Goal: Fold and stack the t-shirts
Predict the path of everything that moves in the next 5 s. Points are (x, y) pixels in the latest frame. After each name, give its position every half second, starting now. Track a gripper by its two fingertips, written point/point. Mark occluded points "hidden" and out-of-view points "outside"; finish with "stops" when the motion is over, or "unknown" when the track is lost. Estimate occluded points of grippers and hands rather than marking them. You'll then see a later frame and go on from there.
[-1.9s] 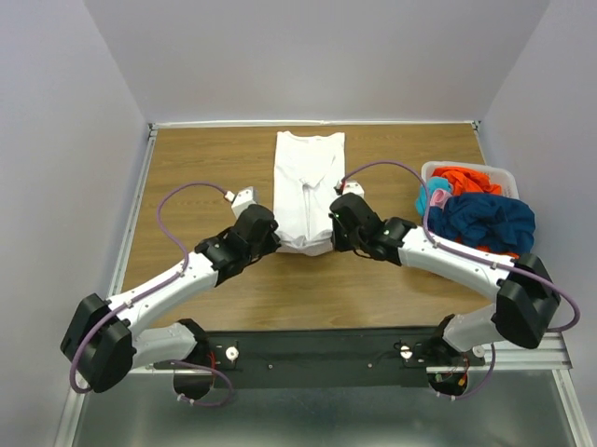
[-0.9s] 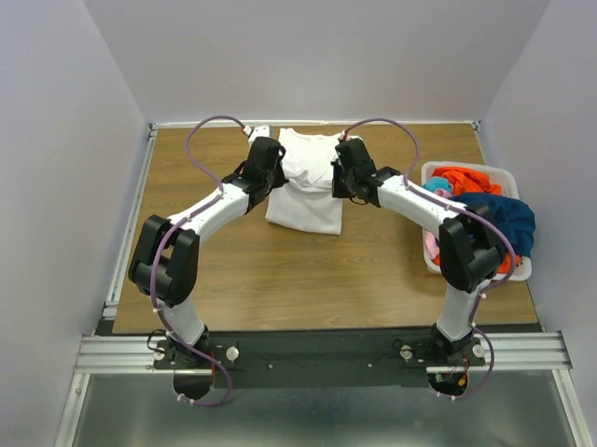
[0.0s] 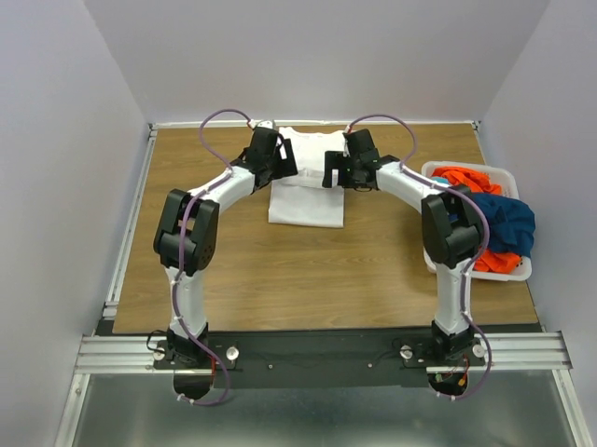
white t-shirt: (309, 179) (309, 179) (306, 176) (304, 176) (301, 179) (298, 180) (297, 179) (297, 179) (297, 179) (297, 180) (306, 200)
robot's left gripper: (268, 173)/(293, 168) (279, 204)/(303, 199) (280, 210)/(304, 206) (279, 212)/(303, 208) (277, 215)/(301, 210) (277, 215)/(300, 211) (270, 204)/(295, 199) (263, 230)/(279, 226) (270, 227)/(273, 226) (272, 226)/(272, 226) (273, 246)/(273, 246)
robot's right gripper: (323, 185)/(349, 185) (307, 193)/(329, 193) (296, 171)/(318, 171) (305, 161)/(325, 162) (273, 186)/(288, 187) (267, 156)/(286, 157) (303, 153)/(325, 155) (324, 205)/(347, 208) (325, 213)/(345, 216) (332, 219)/(335, 220) (342, 243)/(342, 243)

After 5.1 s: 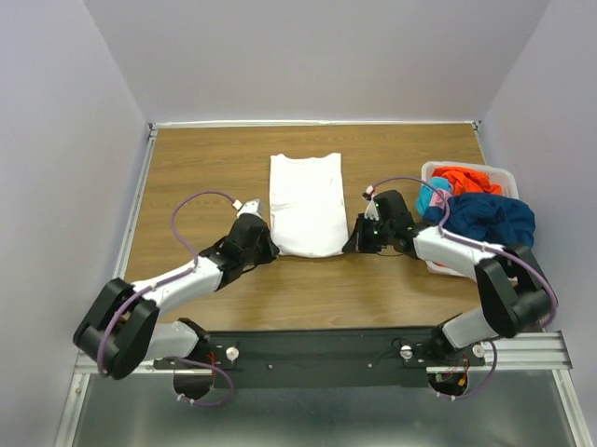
white t-shirt: (308, 206) (316, 221) (316, 220) (317, 212) (318, 205) (318, 202) (318, 205) (315, 204) (313, 204) (313, 204) (304, 198)
robot's left gripper: (278, 249)/(278, 249) (275, 245)/(275, 245) (278, 212)/(278, 212) (278, 180)/(278, 180) (286, 168)/(286, 168) (274, 165)/(299, 162) (291, 180)/(316, 178) (283, 212)/(307, 210) (264, 187)/(291, 182) (267, 199)/(286, 197) (281, 198)/(281, 198)
robot's right gripper: (344, 249)/(344, 249) (354, 243)/(354, 243) (356, 223)/(356, 223) (361, 203)/(361, 203) (361, 193)/(361, 193) (346, 182)/(369, 191) (336, 189)/(357, 197) (329, 205)/(349, 214) (343, 190)/(364, 195) (353, 201)/(377, 207) (360, 197)/(385, 202)

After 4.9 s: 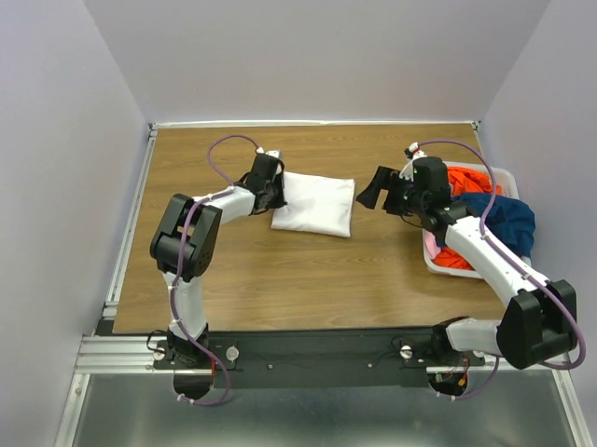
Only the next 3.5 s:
white t-shirt: (313, 204) (279, 182) (222, 158) (197, 147) (191, 147) stops
robot's left gripper: (283, 201)/(283, 201) (250, 169)/(250, 169) (191, 154)/(191, 154) (162, 140)/(162, 140) (143, 122)/(171, 118) (194, 110)/(226, 103) (212, 160)/(242, 152) (204, 172)/(233, 161)
robot's right gripper: (358, 198)/(383, 203) (366, 196)/(392, 201) (375, 197)/(403, 201) (379, 199)/(408, 204) (380, 197)/(410, 202) (374, 214)/(402, 220) (385, 232)/(414, 241) (387, 219)/(416, 226)

